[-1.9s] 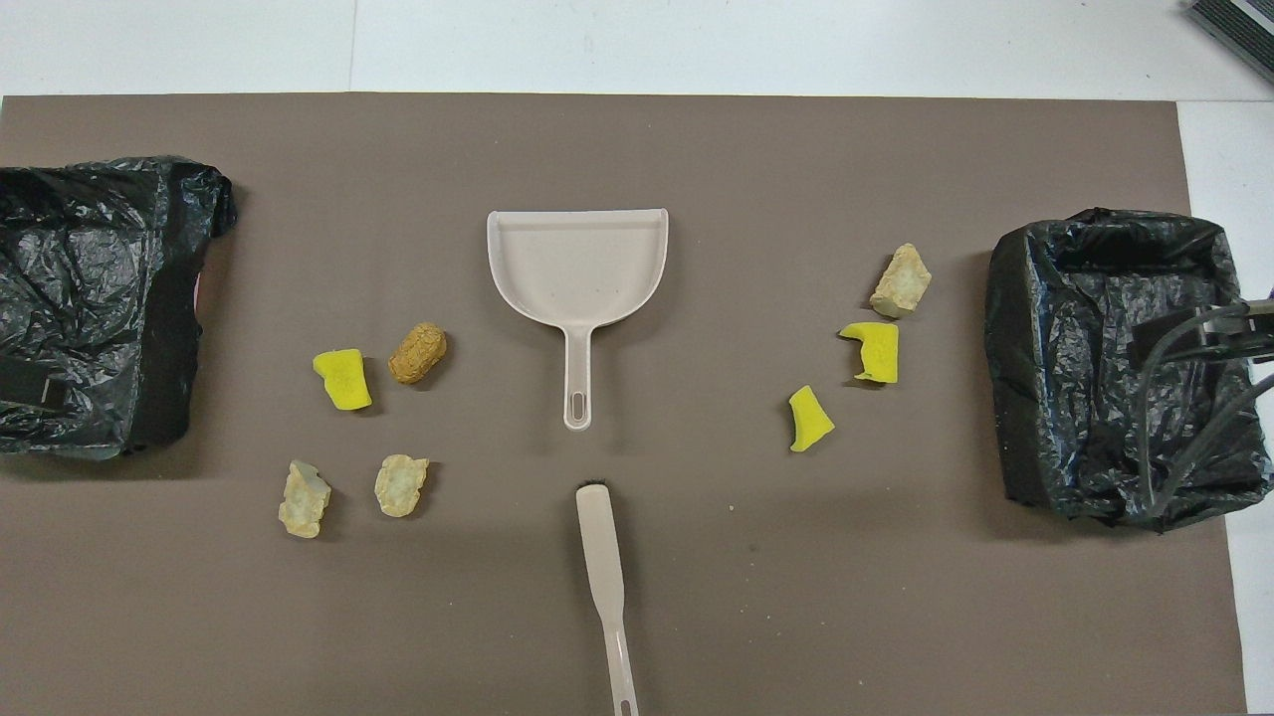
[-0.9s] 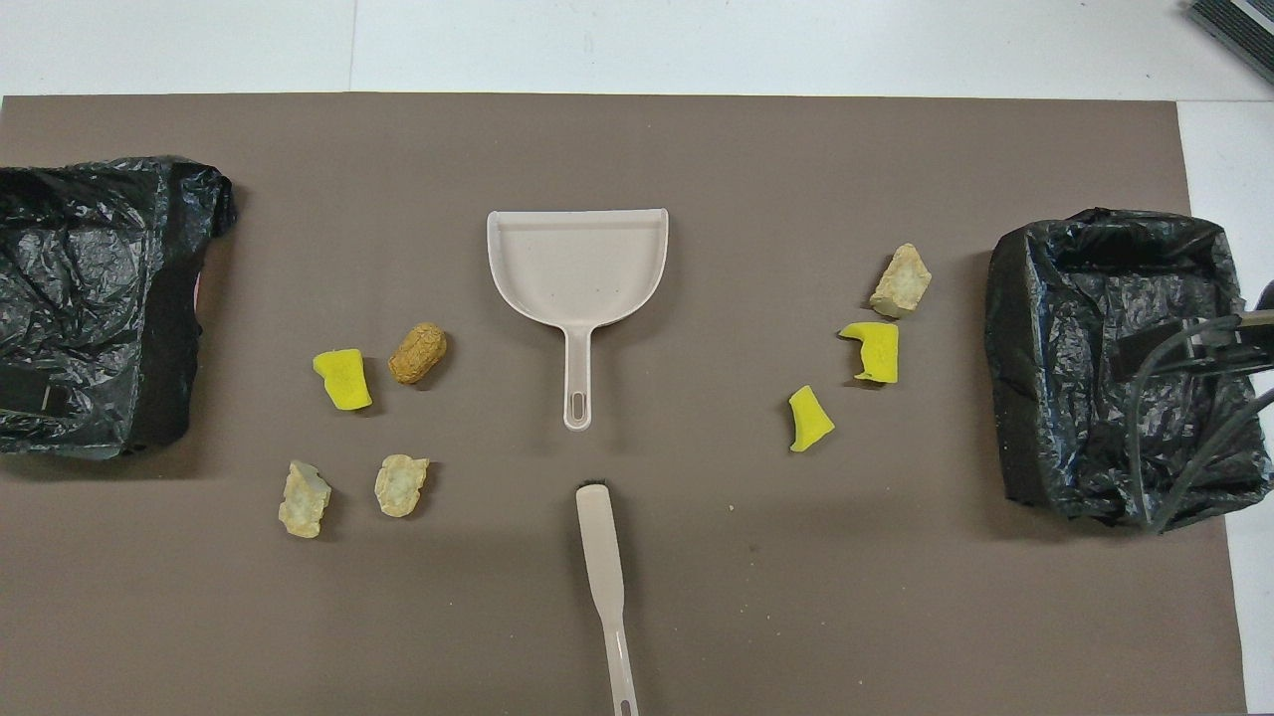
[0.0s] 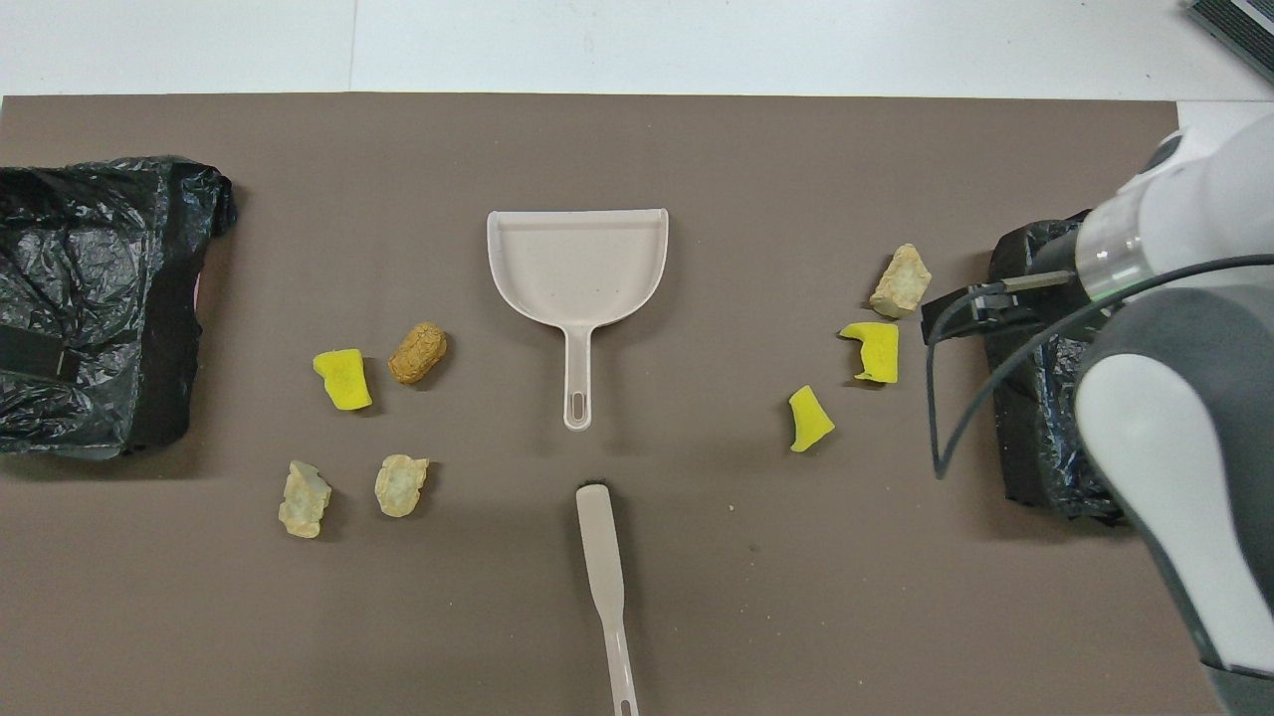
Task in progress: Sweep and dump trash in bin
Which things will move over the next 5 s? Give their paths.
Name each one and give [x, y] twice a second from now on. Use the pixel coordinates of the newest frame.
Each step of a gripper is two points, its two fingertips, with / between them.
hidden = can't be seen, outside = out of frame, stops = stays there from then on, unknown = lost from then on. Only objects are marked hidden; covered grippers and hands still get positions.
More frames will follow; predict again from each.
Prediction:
beige dustpan: [577, 280] [577, 280] [577, 280] [577, 280] [577, 280] [577, 278] [587, 265] [624, 263] [674, 288] [679, 333] [677, 341]
robot's left gripper: [62, 366]/outside [63, 363]/outside [64, 347]/outside [77, 346]/outside [85, 352]/outside [131, 358]/[12, 340] [148, 394]/[31, 374] [250, 466]/[137, 455] [472, 544]/[373, 538] [598, 618]/[510, 613] [653, 652]/[575, 649]
robot's right gripper: [1017, 321]/[924, 330] [831, 307]/[745, 302] [687, 338]/[607, 333] [622, 383]/[547, 387] [621, 380]/[560, 385] [610, 385]/[573, 389] [606, 384]/[582, 388] [696, 342]/[672, 351] [799, 331]/[783, 353] [800, 356]/[789, 380] [800, 358]/[790, 383]

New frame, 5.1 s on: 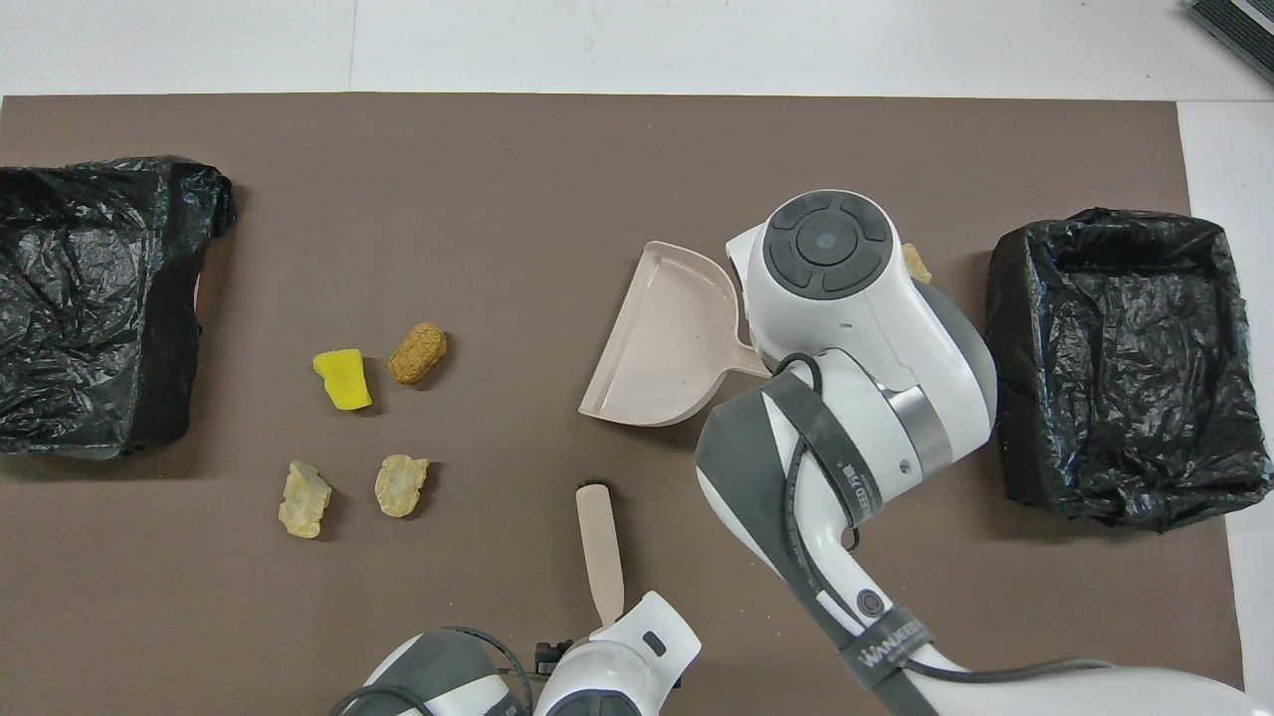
beige dustpan: [677, 342] [668, 337] [678, 351] [668, 359] [675, 379] [669, 395] [662, 402] stops
beige hand brush: [605, 591] [606, 591] [608, 594] [555, 603] [439, 605] [342, 611] [310, 592] [349, 555] [439, 532] [557, 520] [606, 494]
pale ridged food scrap: [303, 499] [303, 499] [303, 499] [303, 499] [303, 499] [303, 499] hidden [350, 461] [449, 427] [567, 404] [618, 386]
pale oval food scrap: [400, 483] [400, 483] [400, 483] [400, 483] [400, 483] [400, 483] [400, 483] [421, 481] [478, 474] [598, 459] [638, 440]
robot's left gripper: [652, 651]/[574, 648] [648, 663]/[584, 661] [627, 672]/[605, 673] [581, 677]/[558, 680] [473, 674]/[449, 686] [390, 647]/[370, 665] [363, 632]/[343, 651] [381, 585]/[360, 598] [472, 587]/[451, 595] [584, 580]/[562, 584] [634, 559]/[611, 562]
robot's right gripper: [799, 358]/[790, 383] [791, 351]/[782, 377] [805, 363]/[797, 389] [794, 354]/[790, 380] [799, 363]/[800, 388] [796, 378]/[796, 403] [787, 386]/[787, 411] stops

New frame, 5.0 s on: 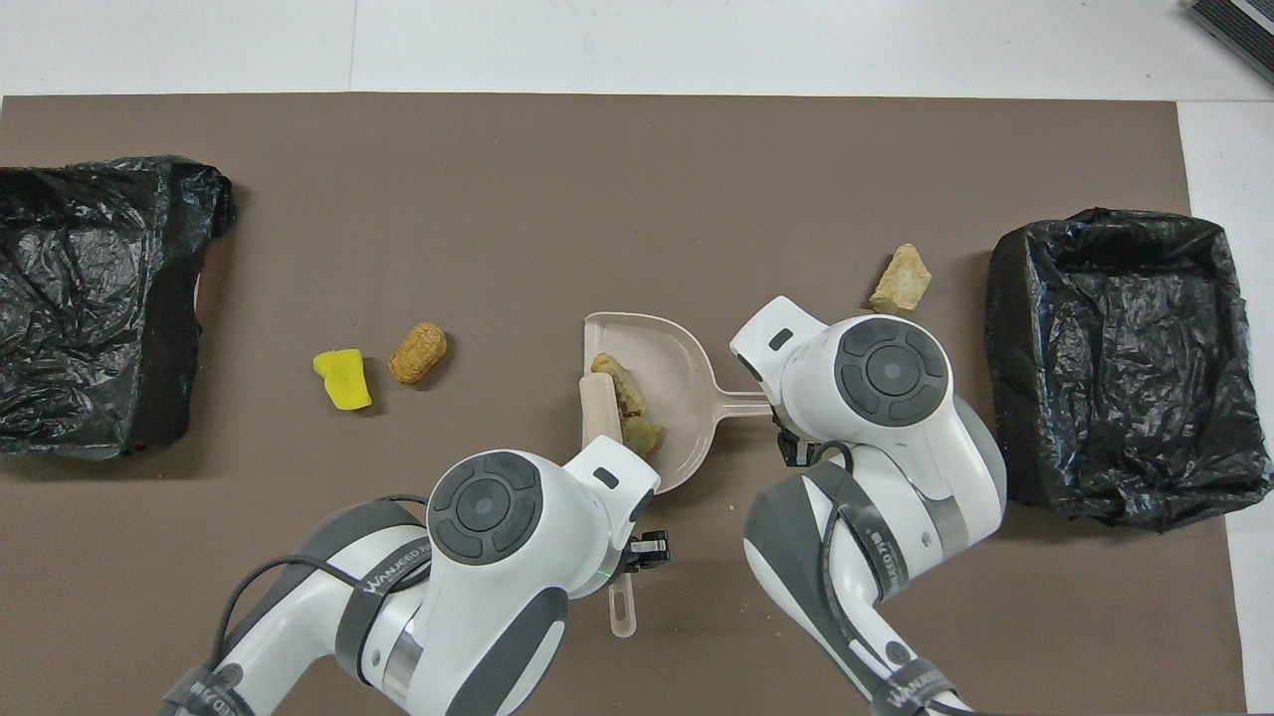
beige hand brush: [607, 493] [509, 459] [367, 398] [271, 380] [281, 405] [384, 427] [511, 466] [582, 490] [592, 469] [580, 491] [576, 557]
pale ridged food scrap: [619, 386] [609, 386] [609, 386] [609, 386] [609, 386] [609, 386] [622, 385] [662, 386] [661, 388] [664, 387] [670, 370]
pale oval food scrap: [639, 440] [625, 443] [625, 443] [625, 443] [625, 443] [625, 443] [635, 449] [662, 451] [675, 448] [676, 446] [679, 431]
brown nugget: [416, 352] [416, 352] [416, 352] [416, 352] [416, 352] [476, 360] [563, 378] [625, 392] [625, 394] [626, 391] [631, 377]
yellow sponge chunk: [342, 378] [342, 378] hidden [342, 378] [342, 378] [438, 402] [560, 444] [628, 456] [641, 441] [624, 446] [621, 439]
robot's left gripper: [633, 559]/[610, 562] [533, 527]/[509, 530] [388, 464]/[364, 467] [287, 446]/[261, 449] [281, 473]/[256, 475] [388, 483]/[365, 483] [506, 529]/[485, 522] [585, 562]/[563, 555] [604, 538]/[580, 537] [605, 556]/[581, 560] [592, 610]/[568, 615]

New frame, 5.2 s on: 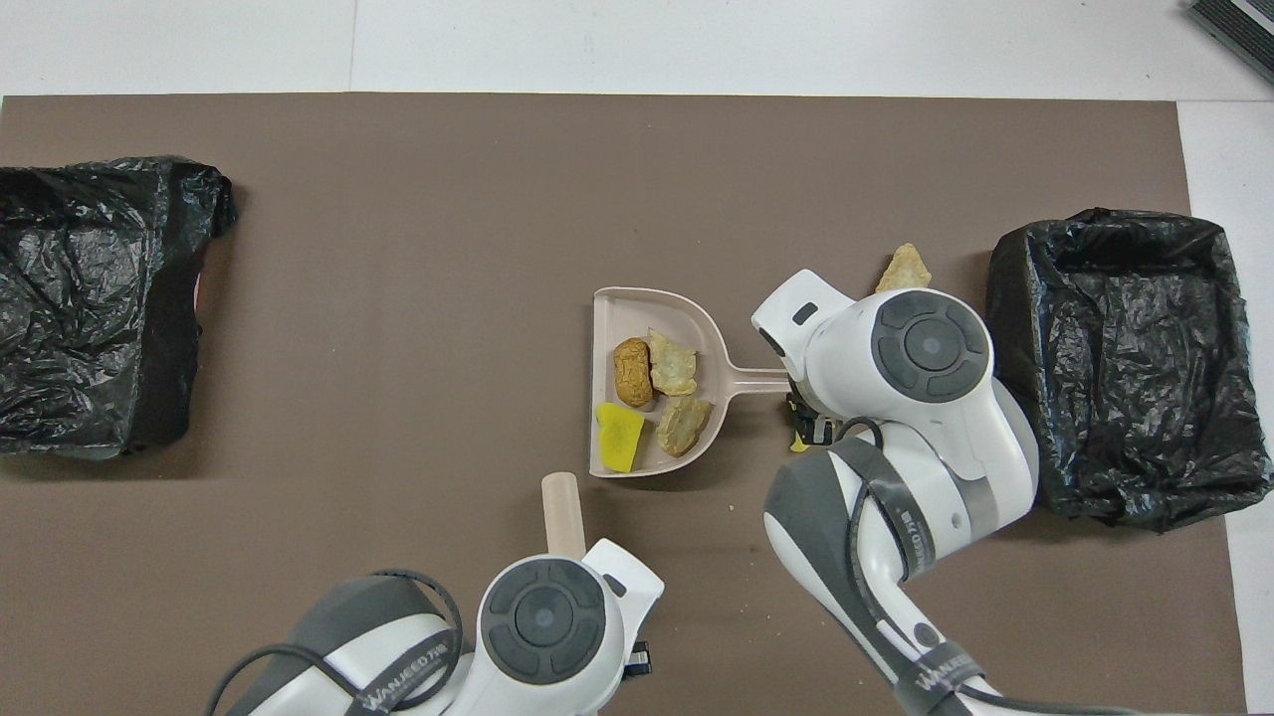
beige dustpan: [669, 382] [745, 357] [879, 343] [1030, 345] [1159, 365] [1218, 372] [1237, 368] [1200, 351] [1106, 324] [984, 305] [842, 298]
beige hand brush: [573, 591] [595, 634] stops
pale ridged food scrap: [673, 362] [740, 337] [869, 323] [1017, 324] [1131, 341] [1134, 346] [1103, 348] [1103, 348] hidden hidden hidden
pale oval food scrap: [681, 424] [760, 401] [890, 389] [1037, 392] [1142, 409] [1150, 413] [1144, 415] [1147, 414] [1147, 414] [1147, 414] hidden
brown nugget: [633, 370] [700, 351] [826, 334] [969, 333] [1076, 354] [1085, 368] [1077, 374] [1077, 374] hidden [1083, 374] hidden
yellow sponge chunk: [619, 436] [697, 417] [828, 406] [976, 409] [1083, 429] [1098, 442] [1099, 447] [1099, 447] [1099, 447] [1099, 447] hidden
robot's left gripper: [595, 668]/[570, 672] outside [612, 712]/[590, 713] [626, 709]/[572, 711] [617, 587]/[538, 590] [555, 468]/[470, 468] [385, 426]/[285, 419] [206, 411]/[97, 393] [160, 383]/[42, 362] [160, 362]/[46, 334] [123, 355]/[6, 332]
robot's right gripper: [796, 367]/[796, 393] [884, 322]/[887, 350] [1021, 301]/[1026, 330] [1222, 311]/[1224, 342] outside outside outside outside outside [1152, 304]/[1147, 335] [984, 348]/[969, 372]

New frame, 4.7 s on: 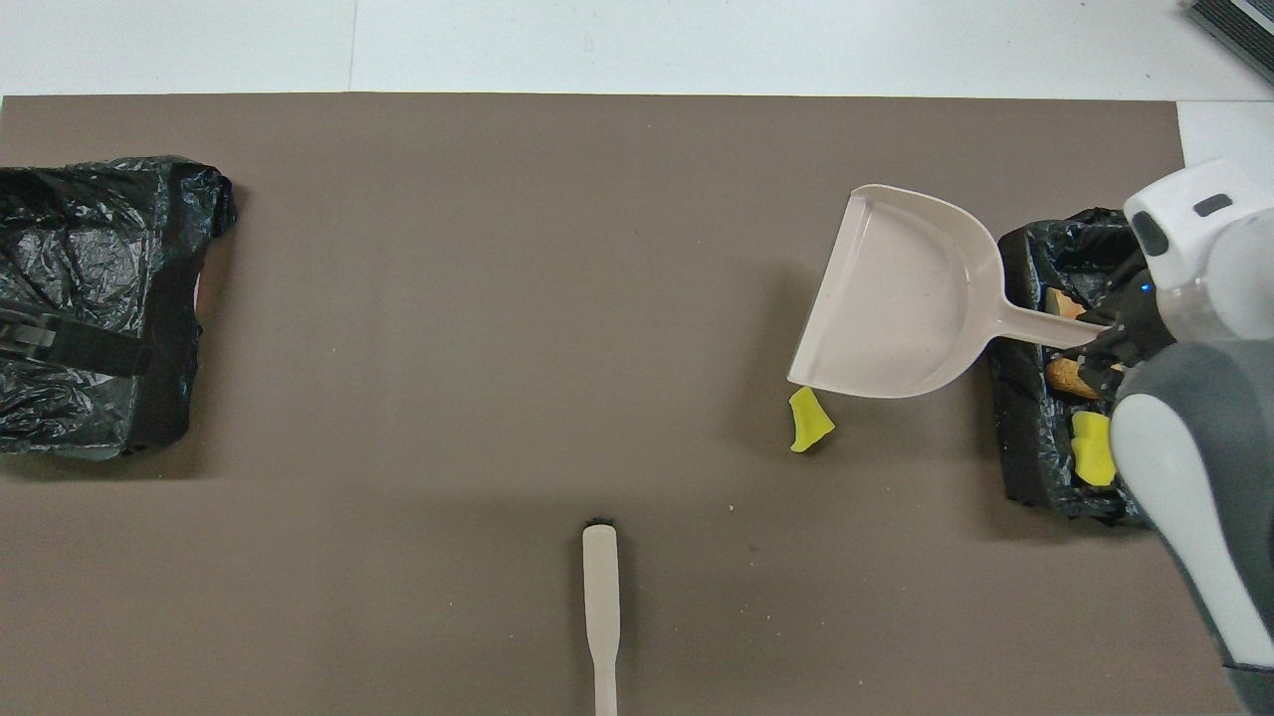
beige dustpan: [914, 300] [790, 297] [677, 265] [612, 269] [593, 272] stops
robot's left gripper: [136, 358]/[20, 333] [123, 355]/[7, 332] [122, 353]/[5, 330] [112, 353]/outside [126, 342]/[9, 318] [122, 332]/[6, 310] [123, 333]/[7, 310] [194, 311]/[82, 288] [421, 305]/[325, 292] [577, 333]/[493, 332] [636, 351]/[560, 355]
robot's right gripper: [1081, 323]/[1071, 352] [913, 356]/[895, 378] [765, 358]/[742, 372] [630, 388]/[606, 393] [616, 390]/[592, 391] [657, 404]/[586, 407] [662, 432]/[587, 434] [637, 542]/[559, 548] [636, 664]/[557, 671] [636, 702]/[572, 704] [614, 704]/[592, 705]

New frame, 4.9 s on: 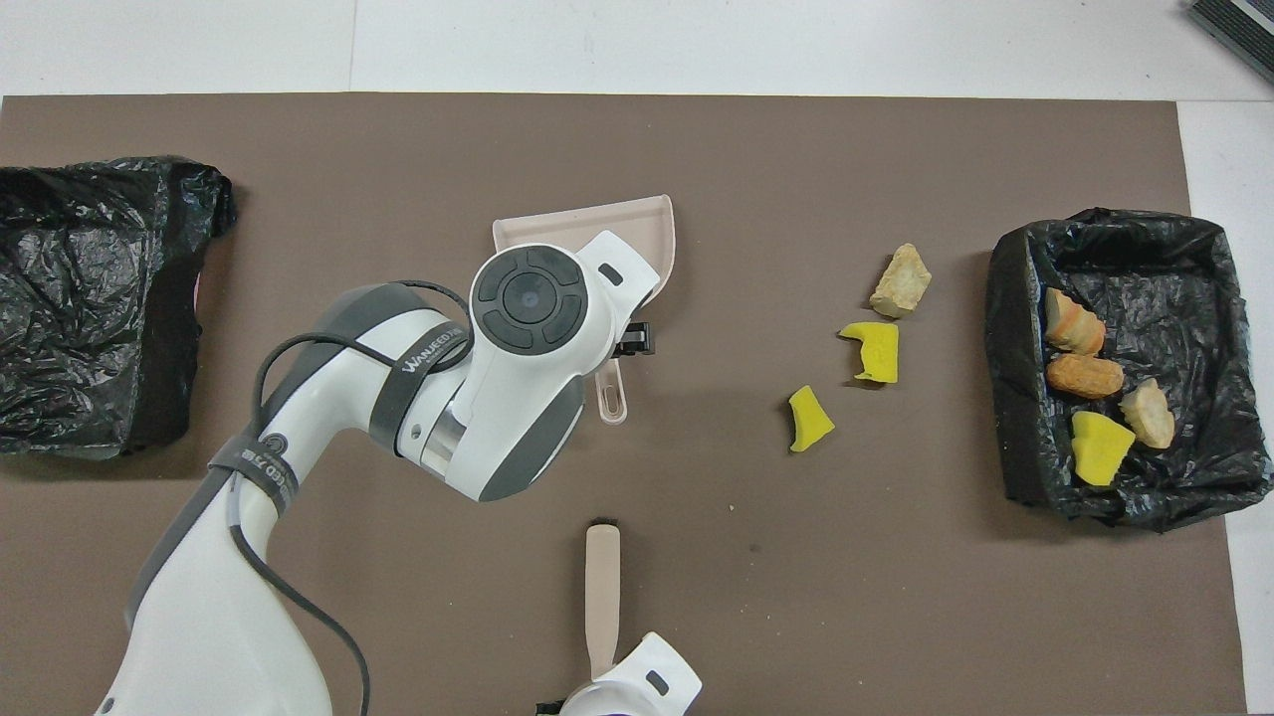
beige dustpan: [587, 273] [587, 273] [587, 270] [586, 259] [603, 292] [617, 331] [629, 388] [634, 437] [633, 449] stops
beige hand brush: [601, 629] [611, 623] [703, 574] [838, 474] [928, 397] [976, 348] [935, 355] [876, 370] [752, 409] [702, 435] [788, 462]
pale angular food scrap: [900, 282] [900, 282] [900, 282] [900, 282] [900, 282] [897, 283] [873, 288] [818, 305] [694, 343] [647, 370] [649, 367]
notched yellow sponge piece: [874, 350] [874, 350] [874, 350] [874, 350] [874, 350] [874, 350] [874, 350] [829, 363] [706, 406] [633, 442] [630, 437]
small yellow sponge wedge: [808, 418] [808, 418] [808, 418] [808, 418] [808, 418] [808, 418] [808, 418] [806, 418] [754, 456] hidden hidden
robot's left gripper: [624, 344]/[547, 347] [653, 364]/[580, 369] [621, 359]/[591, 361] [590, 348]/[565, 346] [533, 356]/[512, 340] [526, 376]/[515, 353] [529, 438]/[520, 415] [528, 483]/[520, 458] [527, 501]/[520, 476] [518, 497]/[511, 472] [515, 488]/[507, 464]
robot's right gripper: [616, 704]/[591, 705] [619, 699]/[598, 699] [709, 643]/[687, 640] [844, 540]/[821, 537] [958, 449]/[935, 451] [1006, 386]/[984, 390] [952, 401]/[931, 405] [899, 416]/[879, 418] [772, 460]/[753, 464] [715, 486]/[695, 491] [821, 506]/[800, 510]

